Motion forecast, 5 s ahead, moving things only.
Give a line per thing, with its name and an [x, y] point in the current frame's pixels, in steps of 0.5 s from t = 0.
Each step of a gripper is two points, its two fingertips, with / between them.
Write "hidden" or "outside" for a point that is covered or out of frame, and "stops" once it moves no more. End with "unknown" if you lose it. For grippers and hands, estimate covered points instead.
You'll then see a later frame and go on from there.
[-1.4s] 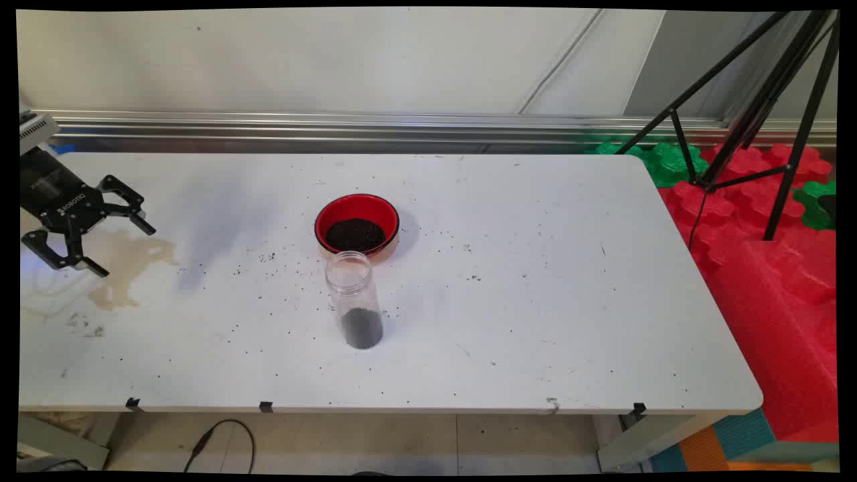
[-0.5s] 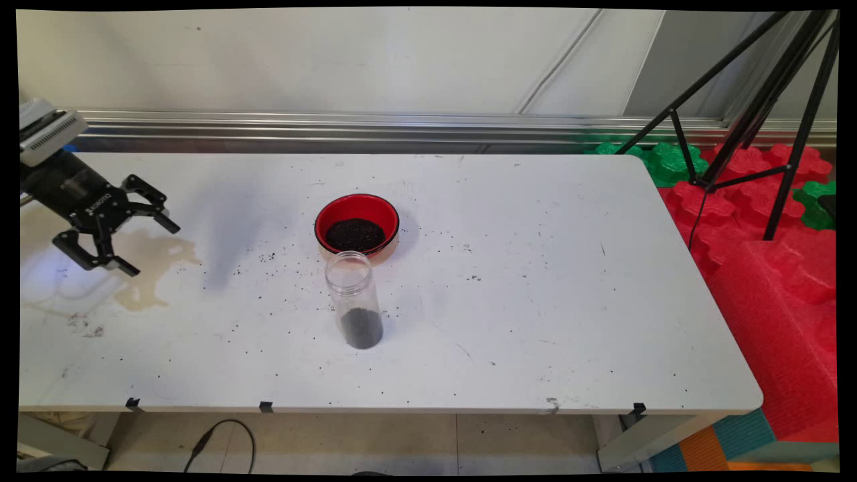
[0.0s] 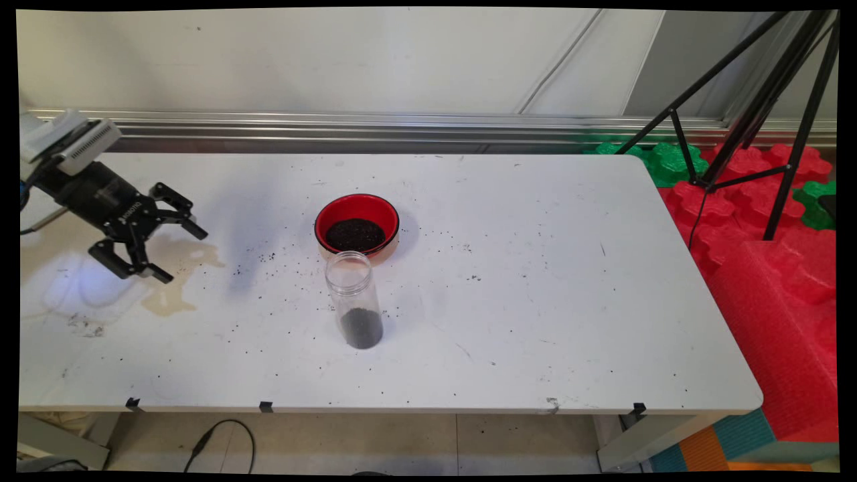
robot gripper: [170, 280]/[206, 237] [204, 287]/[235, 243] [238, 293]/[264, 248] [269, 300]/[293, 254] [292, 309]/[316, 262] [311, 317]/[335, 269] [326, 325]/[350, 277] [338, 330]/[362, 281] [348, 334]/[372, 284] [356, 337]/[379, 289] [362, 335]/[380, 297]

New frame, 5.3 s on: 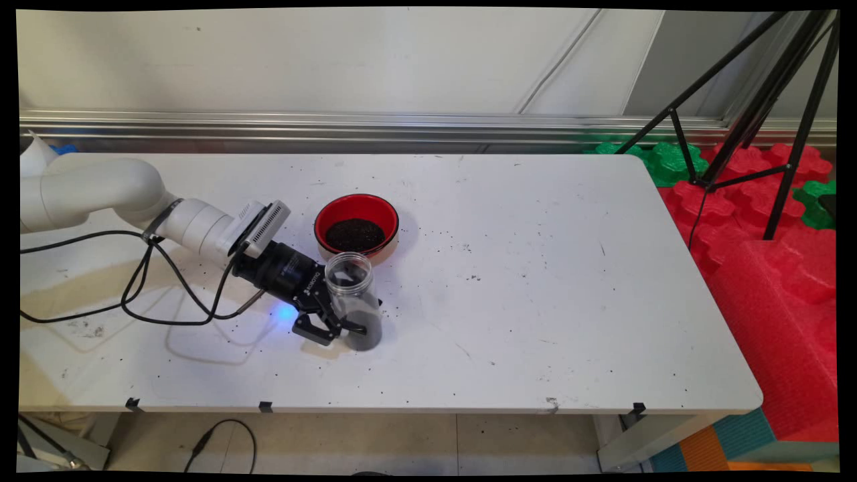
clear plastic bottle: [355, 303] [357, 288] [359, 273] [366, 245] [372, 204] [371, 170] [364, 153] [357, 138] [351, 125] [348, 130] [347, 139]
robot gripper: [366, 331]/[380, 303] [369, 317]/[384, 289] [372, 304]/[387, 276] [381, 275]/[391, 249] [391, 233]/[398, 208] [391, 198]/[395, 175] [383, 179]/[385, 155] [373, 162]/[375, 136] [365, 148]/[365, 119] [364, 150]/[365, 119] [363, 155]/[365, 124]

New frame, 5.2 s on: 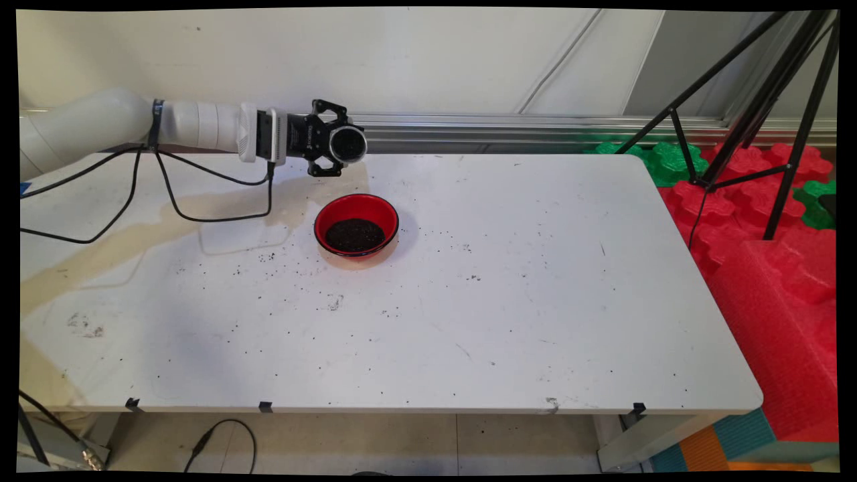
clear plastic bottle: [347, 145] [347, 152] [347, 157] [348, 157] [348, 158] [351, 158] [353, 156] [356, 154] [359, 153] stops
robot gripper: [363, 158]/[366, 127] [361, 160]/[365, 133] [360, 159]/[366, 138] [364, 149]/[366, 141] [367, 142]/[367, 143] [372, 141]/[371, 142] [375, 139]/[374, 140] [379, 138]/[377, 139] [383, 137]/[380, 138] stops

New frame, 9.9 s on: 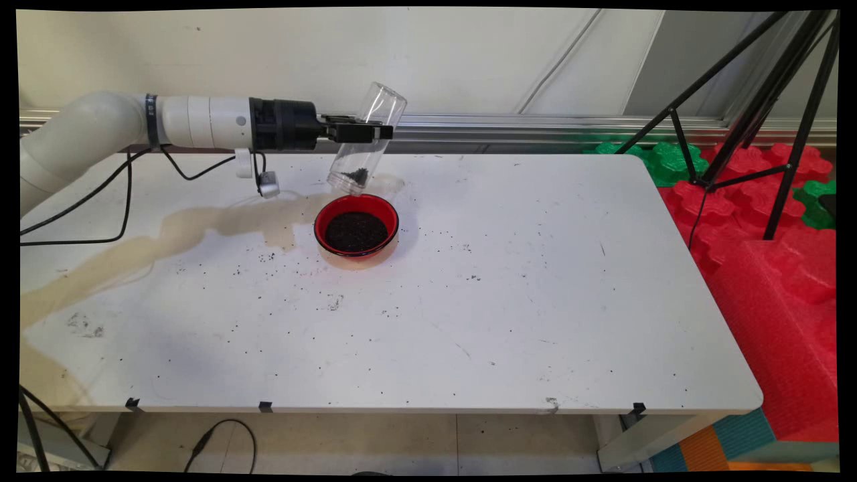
clear plastic bottle: [367, 139] [364, 138] [359, 135] [359, 135] [360, 134] [359, 133] [357, 131] [355, 129] stops
robot gripper: [392, 133]/[383, 123] [391, 131]/[380, 120] [386, 130]/[376, 118] [386, 130]/[377, 118] [387, 130]/[377, 118] [385, 126]/[377, 120] [383, 119]/[375, 124] [380, 113]/[374, 127] [377, 108]/[373, 128] [375, 104]/[371, 130] [374, 101]/[369, 133]

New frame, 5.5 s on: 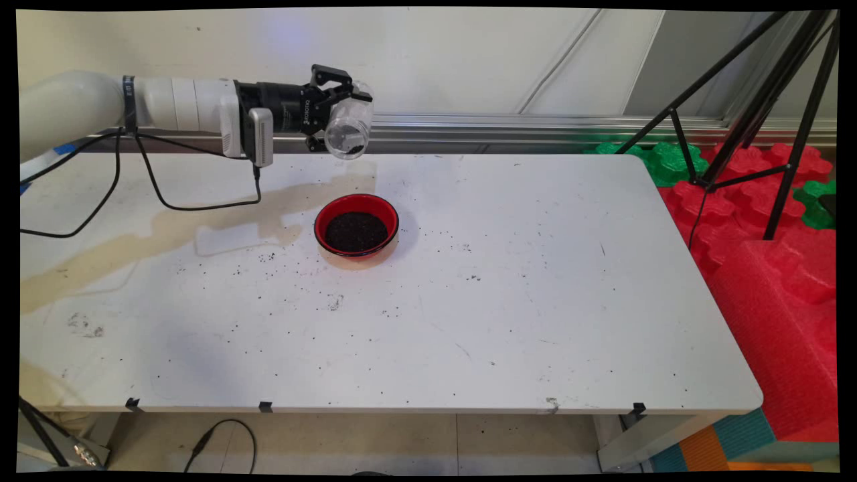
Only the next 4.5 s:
clear plastic bottle: [349, 122] [348, 120] [347, 117] [347, 114] [348, 112] [349, 108] [355, 111] [361, 130] [365, 158] [367, 192]
robot gripper: [372, 98]/[367, 135] [371, 99]/[367, 137] [370, 101]/[367, 138] [370, 105]/[368, 140] [369, 108]/[368, 141] [370, 111]/[371, 141] [376, 119]/[378, 146] [384, 141]/[383, 166] [387, 168]/[385, 194] [389, 201]/[385, 227]

